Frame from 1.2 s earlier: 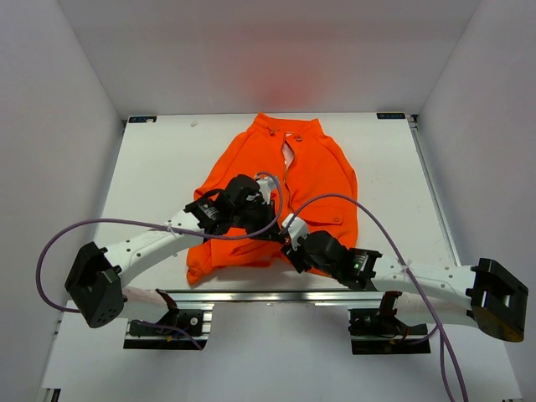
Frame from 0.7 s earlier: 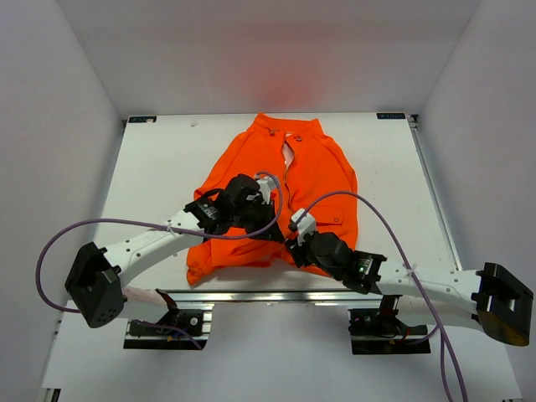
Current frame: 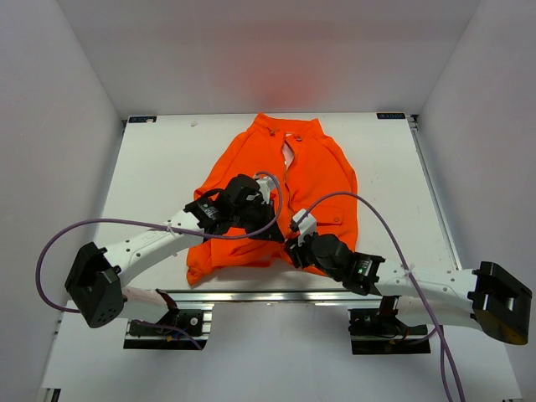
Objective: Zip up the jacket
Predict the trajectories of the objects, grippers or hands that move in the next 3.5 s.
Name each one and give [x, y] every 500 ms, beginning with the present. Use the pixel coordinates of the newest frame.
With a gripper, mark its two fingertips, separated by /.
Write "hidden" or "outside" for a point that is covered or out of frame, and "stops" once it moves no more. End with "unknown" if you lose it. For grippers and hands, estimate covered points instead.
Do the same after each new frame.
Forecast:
orange jacket: [280, 203] [280, 203] [280, 204] [279, 205] [278, 210] [275, 217] stops
robot's left gripper: [284, 239]/[284, 239] [284, 239]/[284, 239] [282, 241]/[282, 241] [277, 245]/[277, 245] [260, 268]/[260, 268] [257, 274]/[257, 274] [240, 267]/[267, 265] [164, 172]/[189, 157]
robot's right gripper: [283, 247]/[292, 239] [287, 241]/[287, 241] [288, 234]/[288, 234] [293, 217]/[293, 217] [298, 168]/[298, 168] [298, 130]/[298, 130] [306, 112]/[328, 107] [361, 143]/[386, 151]

